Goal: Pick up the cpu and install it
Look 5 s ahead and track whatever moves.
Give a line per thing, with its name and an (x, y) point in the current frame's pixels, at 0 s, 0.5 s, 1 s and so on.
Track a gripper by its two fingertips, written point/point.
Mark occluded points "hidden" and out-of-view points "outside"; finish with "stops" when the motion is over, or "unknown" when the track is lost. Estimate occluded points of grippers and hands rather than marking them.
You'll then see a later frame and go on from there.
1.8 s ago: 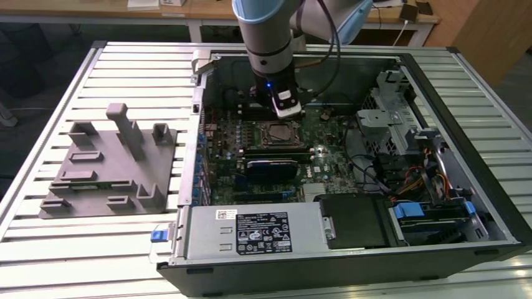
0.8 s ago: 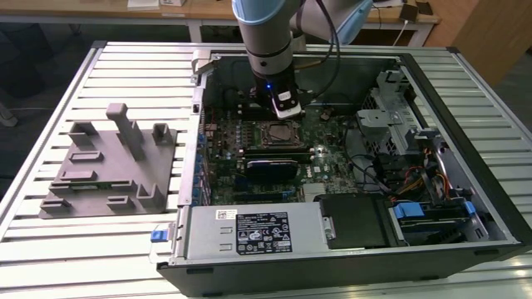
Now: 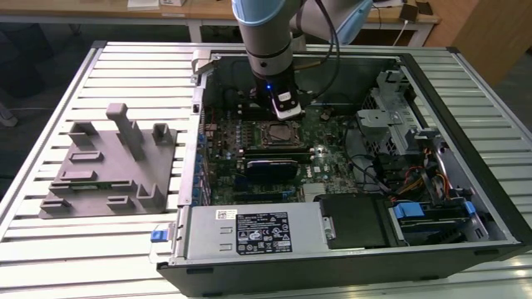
gripper: (282, 122)/(282, 122) (282, 122)/(282, 122) (282, 121)/(282, 121) (282, 119)/(282, 119) (283, 116)/(283, 116) (284, 111)/(283, 111) (284, 111)/(283, 111) (283, 112)/(283, 112) (282, 115)/(282, 115) (281, 119)/(281, 119) (281, 123)/(280, 123)

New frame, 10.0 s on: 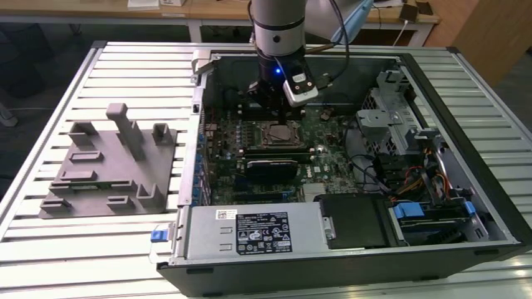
gripper: (282, 125)/(282, 125) (282, 126)/(282, 126) (283, 127)/(282, 127) (283, 130)/(283, 130) (283, 132)/(283, 132) (284, 135)/(283, 135) (284, 138)/(284, 138) (283, 139)/(283, 139) (282, 141)/(282, 141) stops

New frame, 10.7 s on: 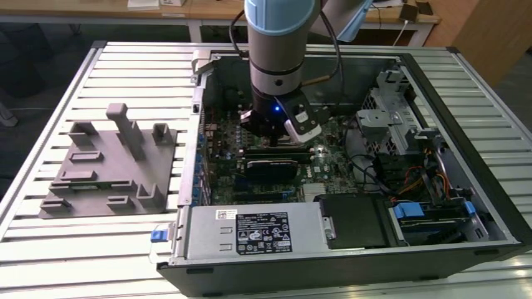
gripper: (273, 146)/(273, 146) (271, 147)/(271, 147) (269, 148)/(269, 148) (269, 149)/(269, 149) (268, 148)/(268, 148) (267, 147)/(266, 147) (265, 148)/(265, 148) stops

